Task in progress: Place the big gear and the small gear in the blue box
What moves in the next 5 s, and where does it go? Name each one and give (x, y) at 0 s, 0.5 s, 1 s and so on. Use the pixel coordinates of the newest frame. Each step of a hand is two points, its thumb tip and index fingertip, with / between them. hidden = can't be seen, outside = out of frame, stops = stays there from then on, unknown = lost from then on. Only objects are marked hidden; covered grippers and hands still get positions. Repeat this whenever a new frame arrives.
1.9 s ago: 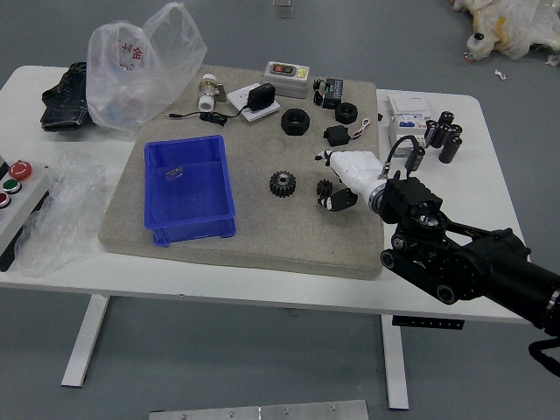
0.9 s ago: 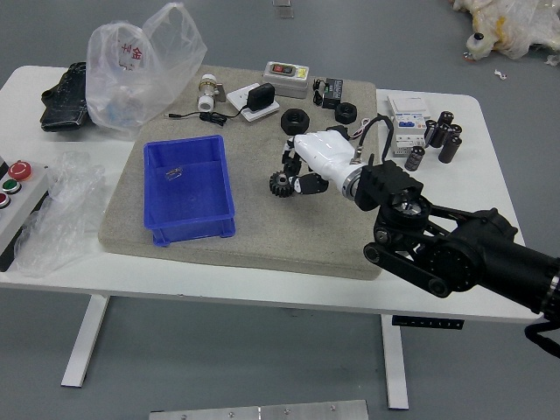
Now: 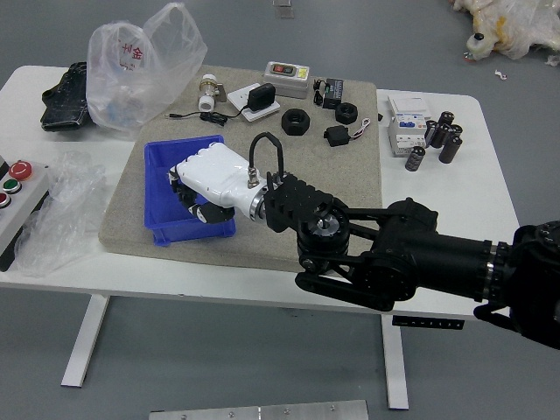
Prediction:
small black gear: (186, 198) (204, 187) (216, 198) stops
white five-fingered robot hand: (192, 208)/(175, 187) (209, 198)/(193, 179) (207, 199)/(184, 157) (256, 171)/(246, 132) (274, 202)/(273, 150) (283, 197)/(281, 166) (291, 187)/(283, 173) (283, 190)/(270, 168) (286, 192)/(277, 155) (293, 192)/(288, 151) (291, 202)/(286, 162)

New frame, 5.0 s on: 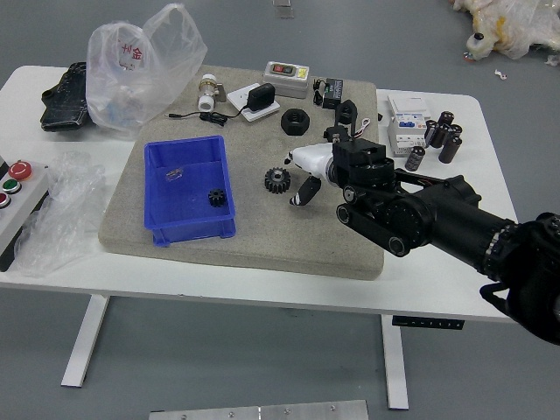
big black gear: (277, 180) (263, 186) (265, 190) (275, 186) (275, 186) (275, 186) (275, 186) (274, 186) (273, 186) (272, 189) (272, 192)
white five-fingered robot hand: (291, 202)/(286, 162) (263, 219)/(255, 178) (273, 228)/(261, 184) (290, 227)/(272, 180) (277, 210)/(267, 166) (280, 192)/(271, 151) (282, 196)/(275, 156) (285, 203)/(278, 164) (283, 210)/(277, 174) (280, 210)/(273, 176) (279, 209)/(273, 179)

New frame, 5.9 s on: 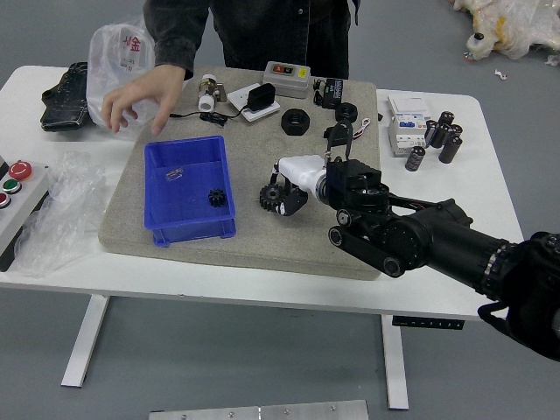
small black gear: (217, 198) (212, 197) (207, 196) (202, 195) (200, 195) (200, 195) (204, 196) (209, 198) (214, 199) (220, 201) (224, 203)
big black gear: (273, 198) (254, 189) (235, 180) (216, 171) (211, 165) (213, 164) (211, 165) (207, 165) (204, 166) (200, 167) (197, 168)
blue plastic box: (189, 190) (186, 187) (183, 183) (180, 180) (179, 178) (179, 178) (182, 179) (186, 181) (190, 183) (194, 184) (197, 187)
white five-fingered robot hand: (278, 207)/(272, 183) (261, 201)/(253, 174) (243, 194)/(233, 165) (225, 187)/(213, 156) (221, 182)/(209, 149) (223, 181)/(210, 148) (221, 178)/(210, 143) (218, 173)/(210, 135) (216, 167)/(211, 126) (214, 162)/(212, 118) (223, 143)/(226, 99)
human hand on the left: (155, 133)/(115, 131) (184, 114)/(150, 116) (213, 95)/(184, 101) (242, 77)/(218, 86) outside outside outside outside outside outside outside
human hand on the right: outside outside outside outside (380, 2)/(384, 3) (338, 12)/(339, 17) outside outside outside outside outside

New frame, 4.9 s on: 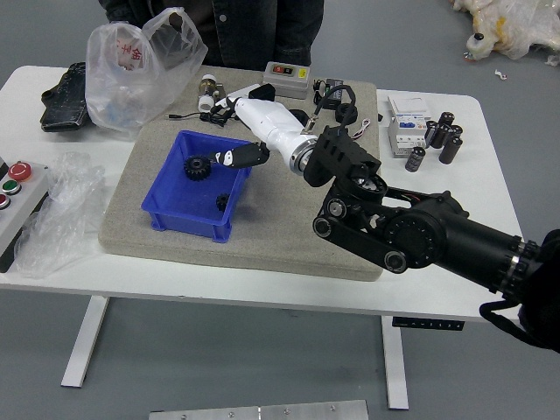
small black gear: (224, 202) (223, 210) (223, 221) (223, 226) stops
big black gear: (198, 167) (197, 174) (196, 183) (196, 188) stops
blue plastic box: (198, 186) (197, 194) (197, 204) (197, 208) stops
white five-fingered robot hand: (212, 157)/(213, 111) (268, 99)/(277, 60) (306, 77)/(316, 40) (316, 74)/(327, 44) (332, 98)/(345, 68) (339, 147)/(350, 115) (323, 198)/(329, 165) (269, 202)/(270, 176) (227, 204)/(219, 175) (203, 200)/(189, 166) (219, 173)/(211, 136)
human hand on the right: outside outside outside (282, 76)/(295, 82) (275, 73)/(284, 80) (198, 58)/(200, 66) (90, 38)/(84, 48) outside outside outside outside

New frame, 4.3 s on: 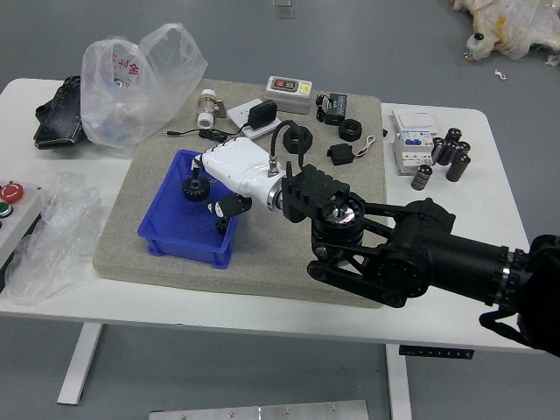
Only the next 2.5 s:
white five-fingered robot hand: (210, 207)/(195, 175) (193, 191)/(179, 153) (259, 145)/(258, 109) (288, 189)/(293, 165) (302, 189)/(304, 169) (309, 178)/(311, 163)

